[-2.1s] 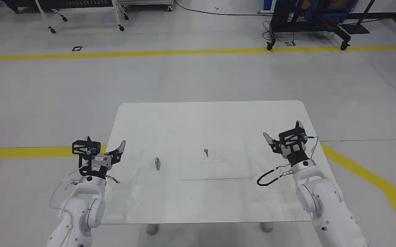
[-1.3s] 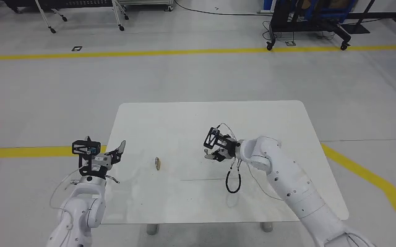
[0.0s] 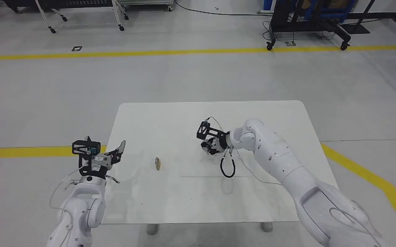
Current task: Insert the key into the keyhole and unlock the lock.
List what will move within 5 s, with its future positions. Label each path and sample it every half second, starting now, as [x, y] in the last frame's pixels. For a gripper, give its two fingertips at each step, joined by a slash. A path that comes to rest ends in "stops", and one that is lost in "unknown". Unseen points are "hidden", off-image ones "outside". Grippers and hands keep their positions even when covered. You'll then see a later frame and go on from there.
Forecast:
small silver key: [206, 150] [204, 146] [199, 144] [193, 142] [192, 141] [190, 142] [189, 140] [188, 136] [187, 135] [186, 137] [186, 139]
robot's left gripper: [88, 138]/[128, 142] [88, 138]/[128, 142] [101, 136]/[138, 143] [169, 154]/[177, 176] [172, 153]/[181, 176] [180, 146]/[169, 155] [187, 142]/[183, 146] [188, 143]/[186, 145] [184, 140]/[184, 140] [185, 139]/[179, 142] [185, 139]/[182, 141]
robot's right gripper: [202, 149]/[202, 149] [202, 145]/[202, 145] [199, 143]/[199, 142] [193, 137]/[193, 136] [193, 137]/[193, 136] [193, 135]/[193, 135] [192, 131]/[192, 131] [190, 130]/[190, 130] [190, 132]/[190, 132] [190, 133]/[190, 132] [189, 135]/[189, 135]

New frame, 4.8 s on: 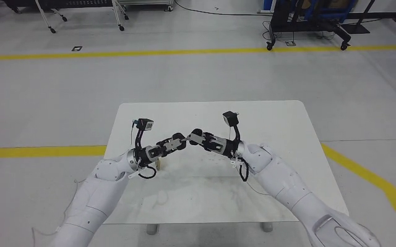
small silver key: [186, 139] [185, 139] [185, 140] [190, 148] [191, 148] [199, 138] stops
robot's left gripper: [185, 139]/[178, 142] [183, 140]/[183, 140] [182, 141]/[182, 141] [188, 148]/[188, 148] [186, 145]/[187, 145] [140, 147]/[164, 158] [145, 150]/[167, 157] [151, 157]/[165, 162] [159, 161]/[159, 161] [156, 161]/[160, 162] [153, 163]/[158, 164]
robot's right gripper: [189, 135]/[189, 135] [189, 135]/[189, 135] [192, 149]/[192, 139] [192, 151]/[191, 145] [191, 149]/[191, 149] [201, 140]/[201, 140] stops

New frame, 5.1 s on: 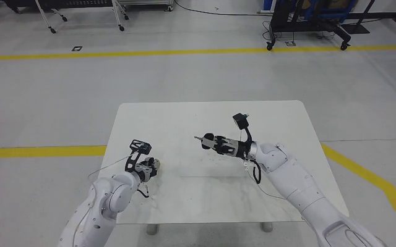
small silver key: [199, 138] [199, 138] [199, 138] [199, 138] [199, 138] [198, 133] [189, 122] [187, 119] [191, 122] [192, 124] [192, 125]
brass padlock: [157, 164] [157, 162] [158, 160] [159, 158] [165, 153] [177, 151] [181, 139] [182, 129] [180, 121] [180, 115] [181, 115]
robot's left gripper: [155, 163]/[157, 163] [157, 159]/[158, 159] [153, 156]/[164, 160] [157, 157]/[157, 157] [166, 149]/[167, 149] [176, 149]/[177, 149] [179, 133]/[179, 133] [181, 128]/[181, 128] [181, 124]/[180, 124] [184, 110]/[184, 110] [184, 110]/[184, 110]
robot's right gripper: [201, 140]/[201, 140] [201, 140]/[201, 140] [201, 140]/[201, 140] [201, 140]/[201, 140] [201, 140]/[201, 140] [205, 126]/[205, 126] [191, 118]/[191, 118] [187, 123]/[187, 123] [192, 121]/[192, 121] [194, 128]/[194, 128] [193, 127]/[193, 127]

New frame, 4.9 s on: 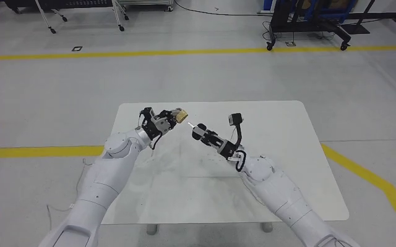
small silver key: [192, 125] [192, 125] [192, 125] [193, 124] [194, 124] [194, 125] [192, 125] [191, 123] [191, 124] [194, 125] [193, 133]
brass padlock: [180, 115] [183, 116] [185, 118] [186, 118] [187, 119] [189, 120] [186, 118] [186, 115] [187, 117] [189, 118] [189, 124]
robot's left gripper: [182, 110]/[182, 109] [185, 111]/[185, 111] [187, 113]/[187, 112] [188, 114]/[188, 114] [189, 115]/[189, 115] [190, 117]/[190, 116] [187, 113]/[187, 112] [187, 110]/[187, 109] [189, 111]/[189, 111] [191, 113]/[191, 112] [192, 114]/[192, 114]
robot's right gripper: [194, 127]/[194, 127] [193, 126]/[193, 127] [193, 125]/[193, 125] [194, 124]/[194, 124] [195, 124]/[195, 124] [193, 123]/[193, 124] [195, 117]/[198, 130] [196, 118]/[191, 133] [191, 123]/[191, 123] [195, 124]/[195, 124] [213, 118]/[198, 140]

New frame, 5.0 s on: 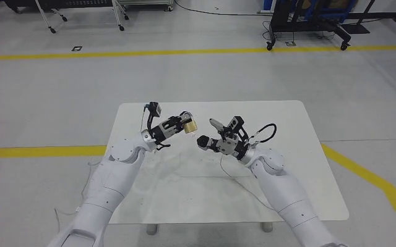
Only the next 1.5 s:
small silver key: [193, 133] [197, 143] [200, 152] [204, 162]
brass padlock: [189, 124] [193, 134] [198, 144] [202, 154]
robot's left gripper: [192, 114]/[192, 114] [201, 136]/[201, 136] [197, 149]/[204, 146] [184, 139]/[198, 129]
robot's right gripper: [213, 118]/[198, 140] [269, 111]/[244, 124] [273, 111]/[247, 124] [290, 105]/[261, 114]

